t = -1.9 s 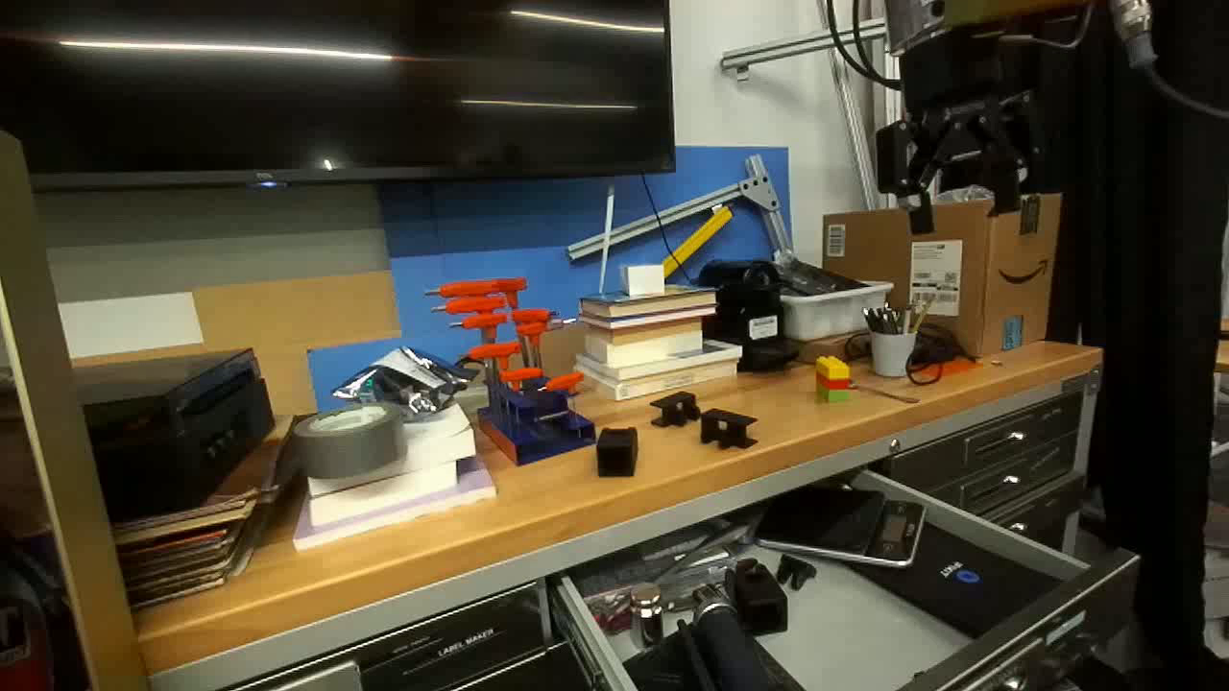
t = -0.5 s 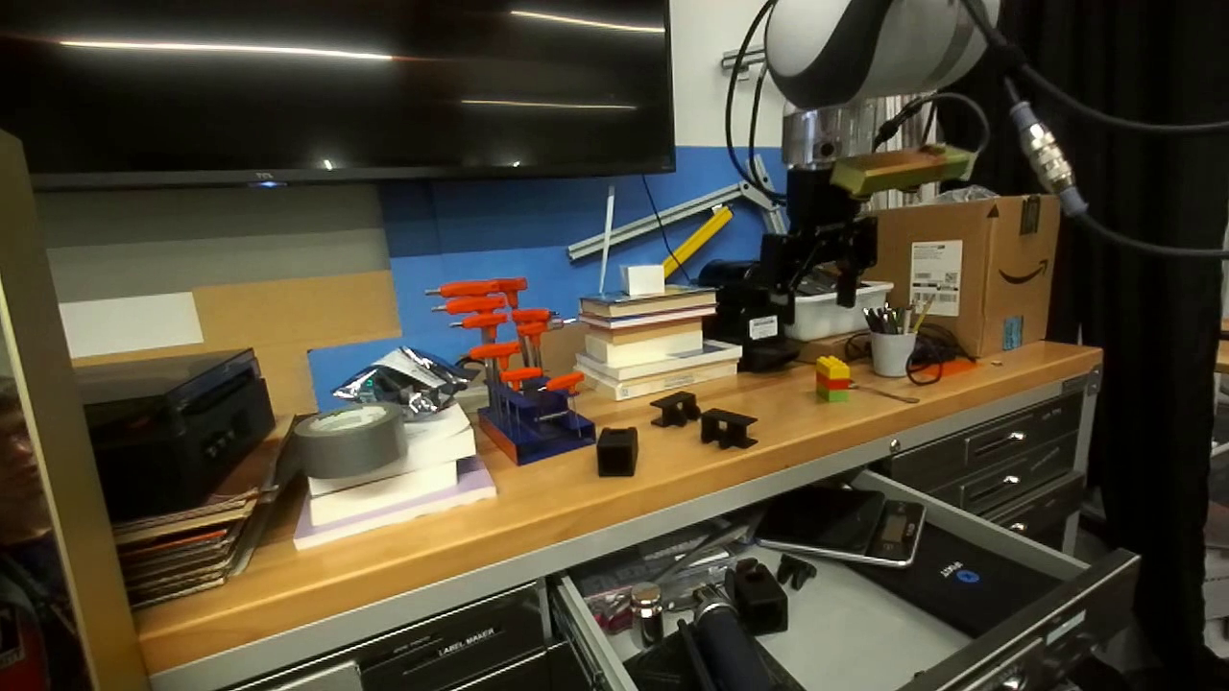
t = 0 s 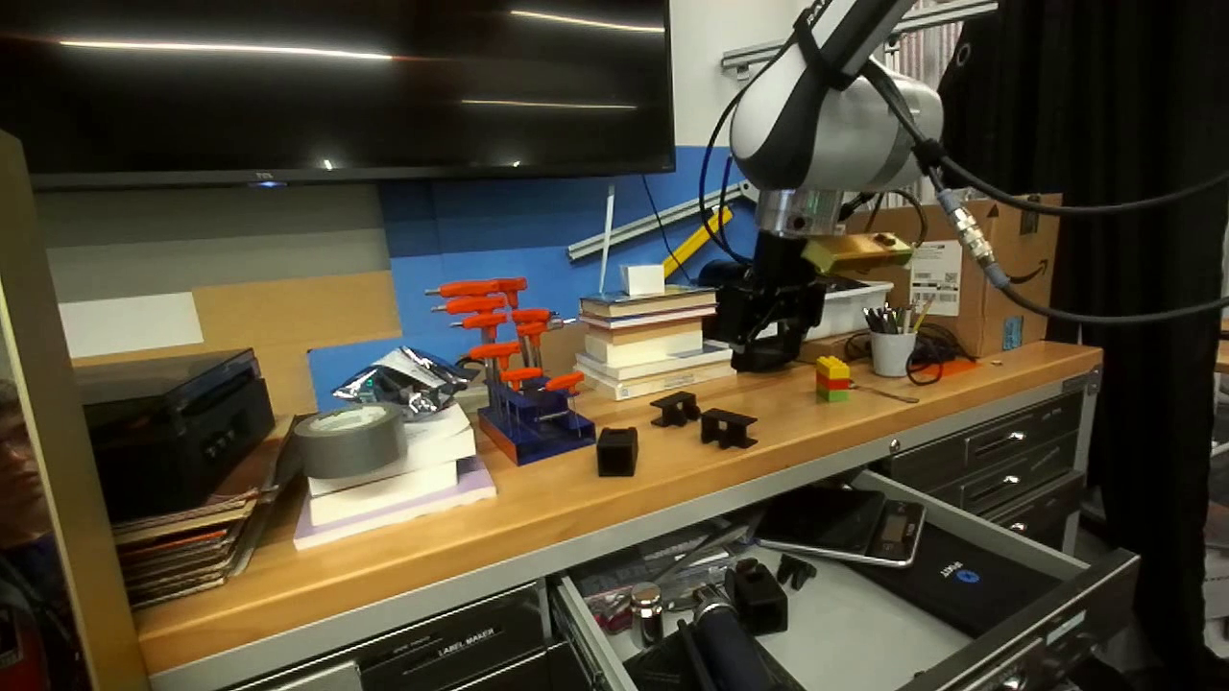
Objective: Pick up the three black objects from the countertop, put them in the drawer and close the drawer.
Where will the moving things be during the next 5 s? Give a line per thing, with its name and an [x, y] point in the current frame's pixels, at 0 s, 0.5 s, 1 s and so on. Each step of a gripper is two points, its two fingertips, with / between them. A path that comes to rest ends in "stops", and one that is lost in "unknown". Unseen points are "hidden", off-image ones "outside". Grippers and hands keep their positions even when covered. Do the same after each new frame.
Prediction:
black plastic bracket: [728, 428] [728, 428] [728, 428] [728, 428] [728, 428] [728, 428] [728, 428] [732, 425] [750, 428] [799, 473] [850, 540]
gripper: [789, 357]/[742, 369] [766, 388]/[724, 397] [761, 406]/[722, 413] [755, 411]/[717, 416] [748, 423]/[710, 425] [758, 435]/[720, 437] [756, 432]/[719, 437] [752, 433]/[726, 439] [749, 437]/[740, 439] [798, 461]/[786, 463] [865, 557]/[849, 558]

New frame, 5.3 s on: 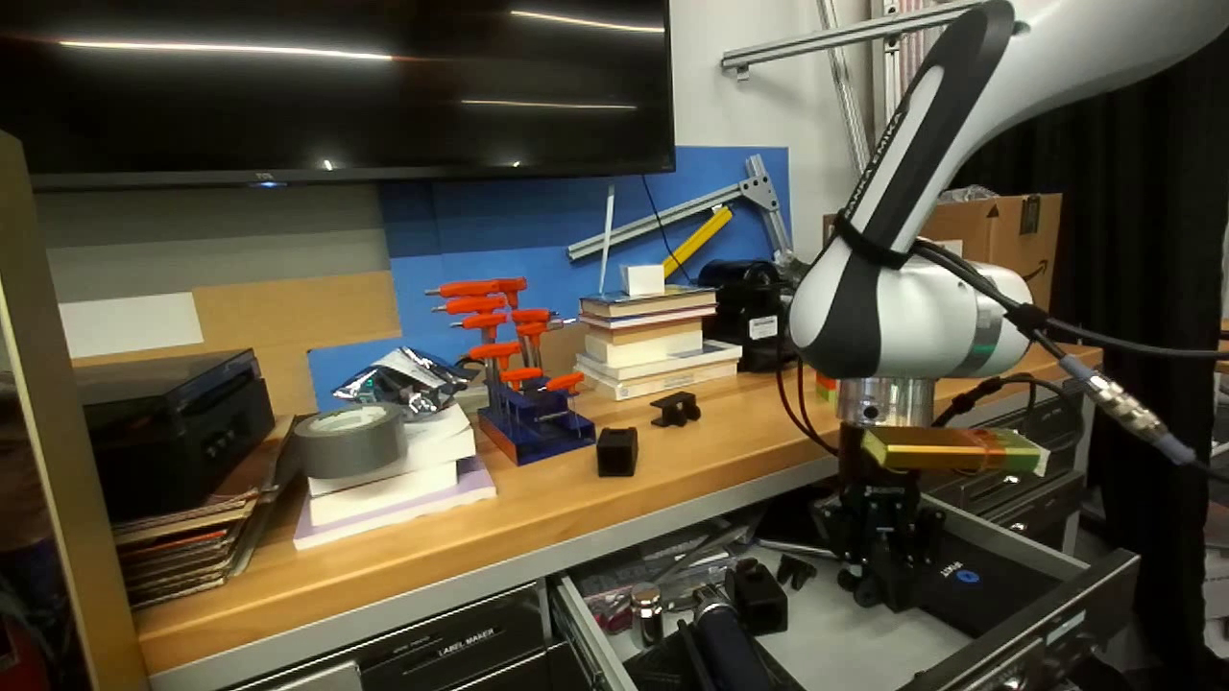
black plastic bracket: [878, 587] [861, 608] [845, 630] stops
black hollow block: [616, 451] [616, 451] [616, 451] [616, 451] [616, 451] [616, 451] [616, 451] [616, 451] [618, 451] [638, 450] [692, 443]
gripper: [880, 596]/[863, 596] [878, 616]/[860, 616] [875, 625]/[833, 623] [890, 551]/[820, 557] [815, 428]/[753, 433] [732, 388]/[668, 387] [677, 425]/[611, 425] [657, 434]/[594, 434] [649, 447]/[590, 448] [643, 459]/[610, 460] [705, 451]/[671, 453]

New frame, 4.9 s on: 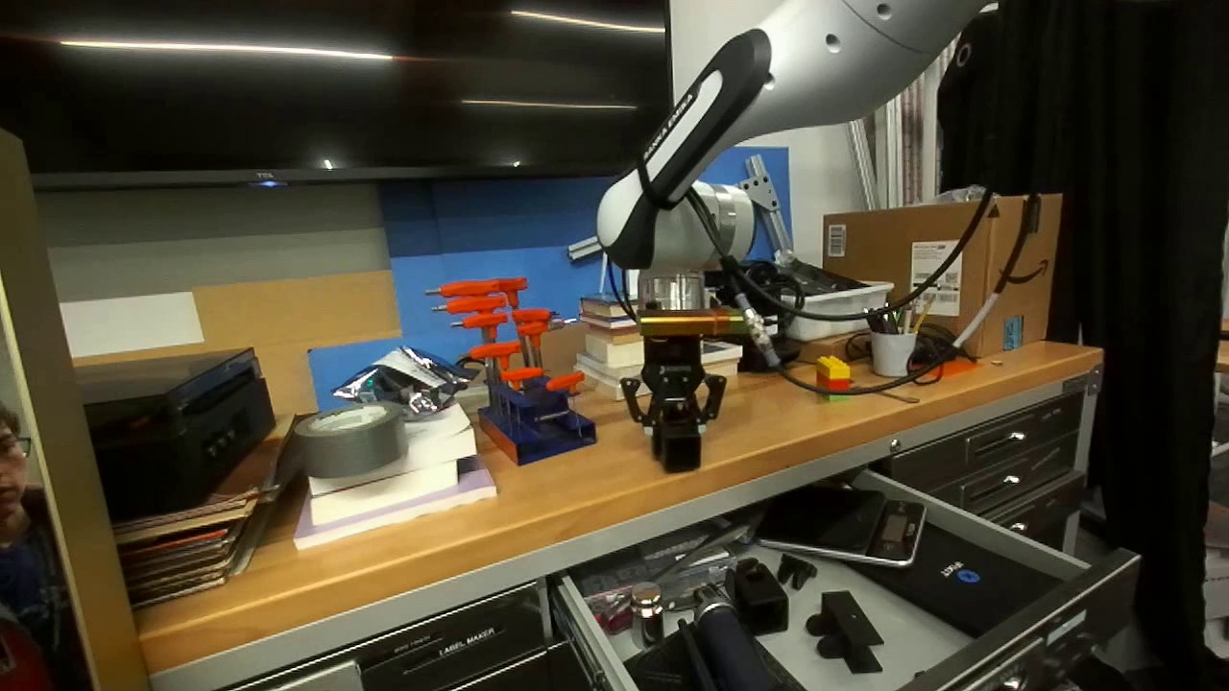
black hollow block: [680, 445] [769, 459] [847, 506] [903, 560] [899, 588] [883, 612] stops
gripper: [692, 452]/[659, 455] [786, 453]/[750, 457] [865, 518]/[824, 522] [918, 561]/[875, 562] [901, 591]/[860, 588] [909, 599]/[845, 595] [900, 534]/[833, 540] [831, 422]/[772, 428] [783, 383]/[733, 390] [740, 388]/[703, 398] [725, 384]/[694, 397]

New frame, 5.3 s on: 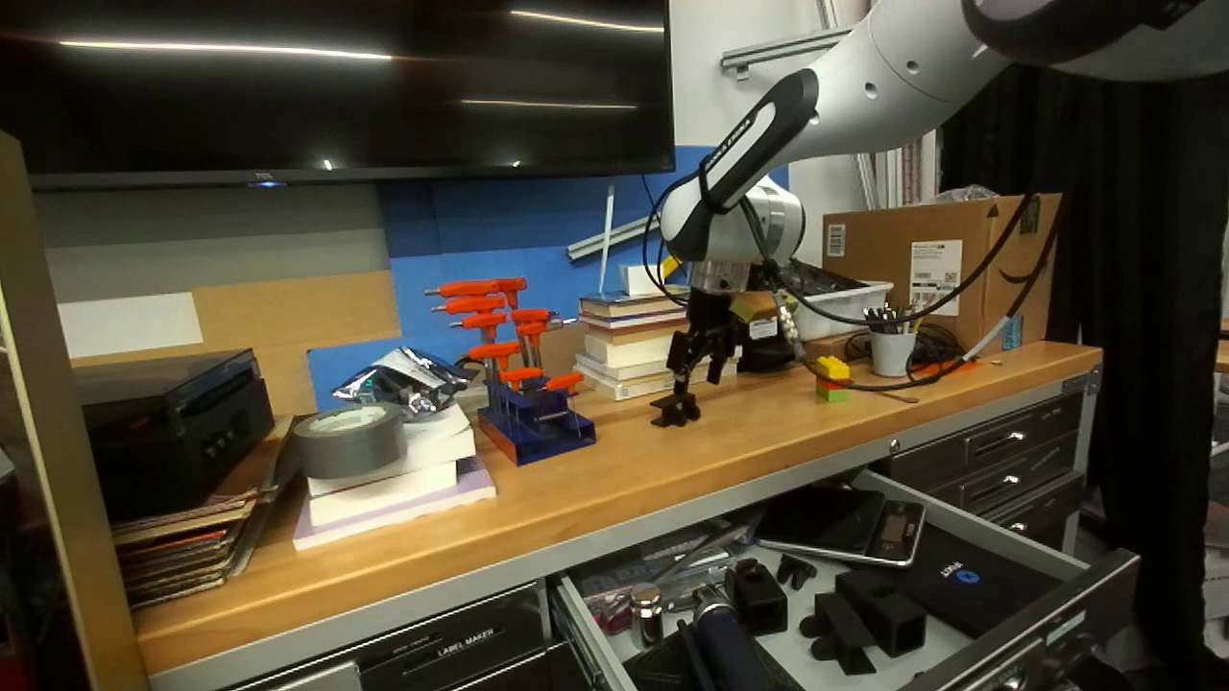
black plastic bracket: [674, 409] [674, 409] [674, 409] [671, 412] [669, 413] [668, 412] [666, 409] [664, 407] [658, 408] [651, 408] [647, 406]
gripper: [713, 384]/[683, 396] [690, 392]/[660, 402] [688, 395]/[658, 404] [689, 400]/[656, 407] [687, 400]/[650, 406] [687, 400]/[648, 407] [688, 402]/[648, 410] [686, 407]/[646, 415] [683, 409]/[644, 417] [671, 404]/[641, 409] [654, 400]/[637, 403]

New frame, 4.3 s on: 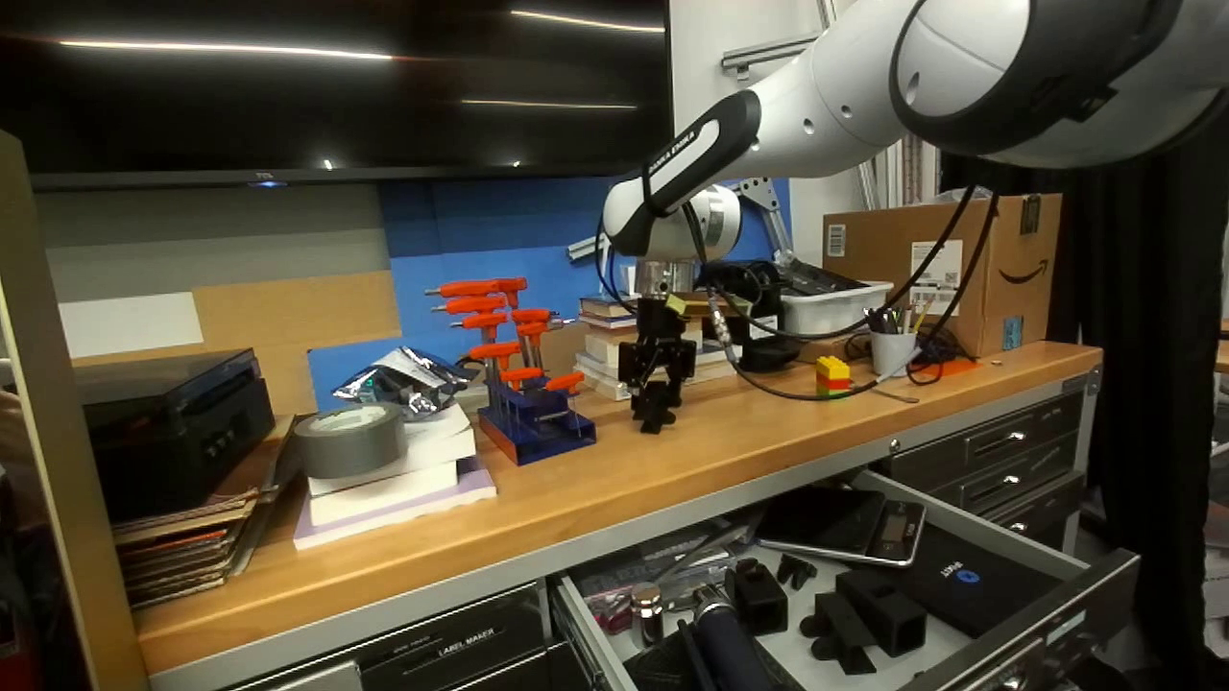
black plastic bracket: [653, 409] [648, 407] [646, 405] [671, 395] [734, 380] [783, 423] [809, 501] [813, 565] [824, 619] [832, 661] [822, 666]
gripper: [674, 406]/[642, 412] [658, 396]/[636, 400] [652, 400]/[636, 404] [673, 396]/[656, 400] [744, 368]/[724, 372] [797, 416]/[773, 419] [824, 496]/[797, 495] [828, 552]/[799, 548] [841, 605]/[811, 602] [844, 644]/[815, 644] [861, 642]/[806, 643]

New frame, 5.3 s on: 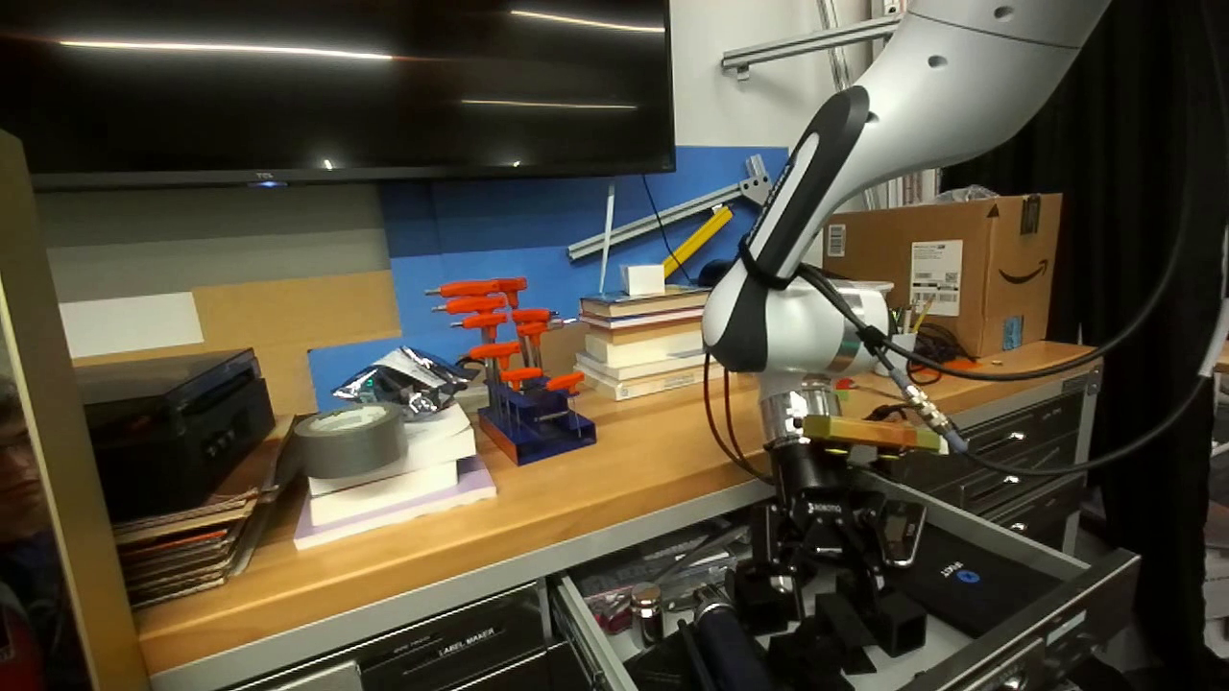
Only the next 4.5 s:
black plastic bracket: [839, 632] [839, 632] [839, 632] [839, 632] [839, 632] [841, 632] [842, 633] [836, 628] [824, 619] [813, 610]
black hollow block: [881, 610] [881, 610] [881, 610] [881, 610] [881, 610] [883, 611] [885, 612] [875, 606] [858, 595] [841, 584]
black plastic bracket: [806, 658] [806, 658] [806, 658] [806, 658] [806, 658] [807, 659] [808, 660] [803, 655] [793, 647] [783, 639]
metal drawer with black front: [841, 614] [841, 614] [841, 614] [841, 614] [841, 614] [843, 615] [844, 616] [834, 610] [815, 601] [797, 591]
gripper: [873, 619]/[803, 624] [944, 548]/[858, 560] [1024, 581]/[911, 585] [1055, 625]/[931, 603] [1005, 621]/[907, 577] [1048, 620]/[947, 581] [1058, 590]/[951, 559] [1024, 636]/[928, 590] [1025, 688]/[929, 632] [1008, 665]/[919, 615]

